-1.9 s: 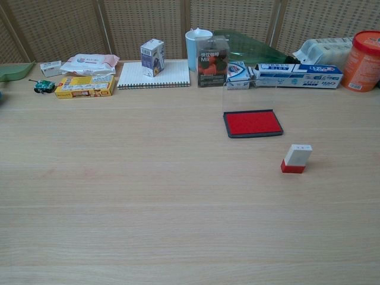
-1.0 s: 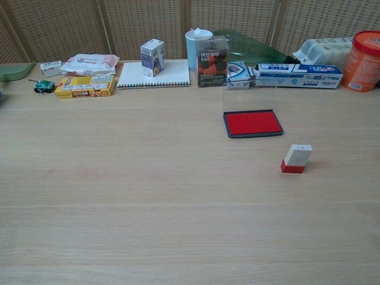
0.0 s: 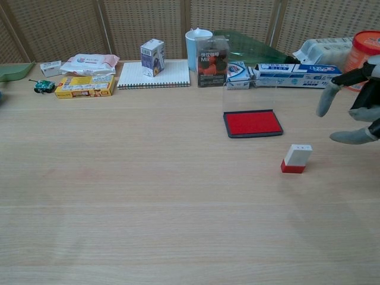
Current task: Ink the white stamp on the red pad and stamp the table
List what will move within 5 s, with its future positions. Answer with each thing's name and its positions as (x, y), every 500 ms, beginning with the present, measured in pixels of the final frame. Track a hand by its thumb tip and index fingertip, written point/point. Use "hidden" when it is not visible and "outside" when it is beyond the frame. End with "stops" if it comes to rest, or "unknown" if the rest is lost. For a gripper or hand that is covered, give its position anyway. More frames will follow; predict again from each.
white stamp with red base: (296, 159) (296, 159) (296, 159) (296, 159) (296, 159) (297, 159) (297, 160) (295, 150) (268, 119) (250, 108) (249, 112)
right robot hand: (331, 137)/(319, 115) (311, 146)/(305, 131) (308, 152)/(303, 140) (302, 155)/(298, 144) (299, 156)/(296, 147) (299, 157)/(297, 149) (298, 158)/(297, 150) (299, 148)/(296, 140) (273, 116)/(270, 108) (253, 104)/(252, 97) (249, 108)/(248, 101)

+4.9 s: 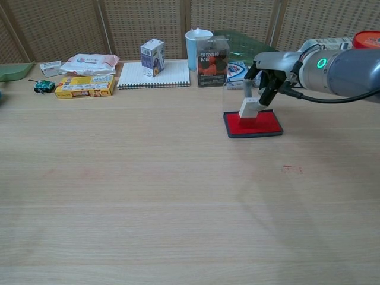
white stamp with red base: (249, 111) (247, 115) (247, 116) (248, 109) (273, 122) (295, 143) (304, 151) (308, 154) stops
right robot hand: (249, 107)/(248, 100) (248, 112)/(245, 105) (247, 113)/(244, 107) (249, 105)/(248, 98) (277, 117)/(274, 110) (299, 139)/(296, 131) (307, 147)/(304, 140) (311, 152)/(308, 143) (310, 153)/(309, 144) (308, 153)/(308, 143) (303, 127)/(305, 118)

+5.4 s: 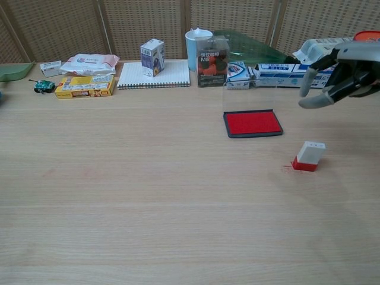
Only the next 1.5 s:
right robot hand: (299, 103)/(302, 96) (349, 74)/(369, 67) outside outside

